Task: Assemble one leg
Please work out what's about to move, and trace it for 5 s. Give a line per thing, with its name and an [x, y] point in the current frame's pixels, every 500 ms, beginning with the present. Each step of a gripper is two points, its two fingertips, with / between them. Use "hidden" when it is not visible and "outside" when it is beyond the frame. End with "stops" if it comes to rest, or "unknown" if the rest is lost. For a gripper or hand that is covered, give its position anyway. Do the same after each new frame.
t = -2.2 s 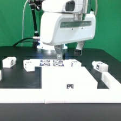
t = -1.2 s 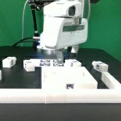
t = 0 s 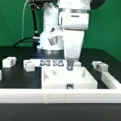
white square tabletop: [68, 79] [68, 79] [68, 79] [68, 79] [68, 79] [67, 78] [68, 78] [76, 80] [81, 81] [83, 81] [85, 82]
gripper: [69, 69]/[69, 63] [68, 71]/[66, 64] [64, 70]/[63, 64] [59, 73]/[58, 67] [62, 74]/[61, 69] [61, 72]/[61, 71] [61, 72]/[61, 71] [71, 73]/[71, 73] [77, 76]/[76, 75] [77, 77]/[76, 75] [77, 79]/[75, 73]

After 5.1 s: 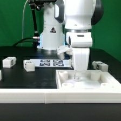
gripper: [77, 79]/[75, 73] [83, 62]/[82, 58] [81, 63]/[84, 58] [84, 62]/[95, 59] [95, 62]/[110, 60] [95, 62]/[110, 60] [96, 61]/[110, 59] [96, 63]/[111, 61] [96, 66]/[110, 64] [98, 68]/[109, 67] [100, 68]/[107, 67]

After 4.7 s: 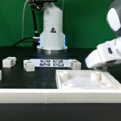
white table leg with tags: [100, 67] [100, 67] [100, 47] [101, 48] [103, 48] [106, 50] [110, 51] [107, 58] [105, 65] [110, 69] [111, 70]
gripper: [100, 68]/[107, 67] [100, 68]/[107, 67] [100, 49]/[107, 49] [101, 49]/[108, 49] [103, 44]/[110, 43] [105, 46]/[112, 45] [106, 42]/[115, 42] [101, 48]/[110, 48] [100, 55]/[109, 54] [106, 59]/[115, 58] [106, 62]/[115, 62]

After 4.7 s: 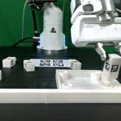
white table leg with tags: [112, 69] [110, 71] [109, 72] stops
gripper: [107, 59]/[116, 58] [103, 63]/[113, 63] [104, 64]/[113, 64] [100, 66]/[117, 64] [99, 66]/[118, 64] [101, 62]/[120, 61] [103, 64]/outside [100, 64]/[119, 60] [102, 64]/outside [107, 64]/[117, 63] [107, 64]/[117, 63]

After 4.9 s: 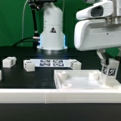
gripper: [107, 64]/[117, 63] [105, 64]/[117, 63] [103, 64]/[114, 64] [104, 64]/[113, 64] [101, 65]/outside [101, 66]/outside [102, 66]/outside [104, 66]/[119, 65] [106, 66]/[114, 65] [104, 66]/[114, 66] [105, 66]/[115, 67]

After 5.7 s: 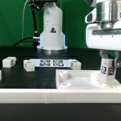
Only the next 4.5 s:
gripper: [108, 65]/[115, 66] [100, 65]/[120, 67] [98, 66]/outside [98, 68]/[120, 69] [96, 68]/[118, 69] [102, 68]/[112, 69] [103, 69]/[114, 70] [105, 69]/[113, 71] [105, 69]/[110, 71] [102, 68]/[117, 72]

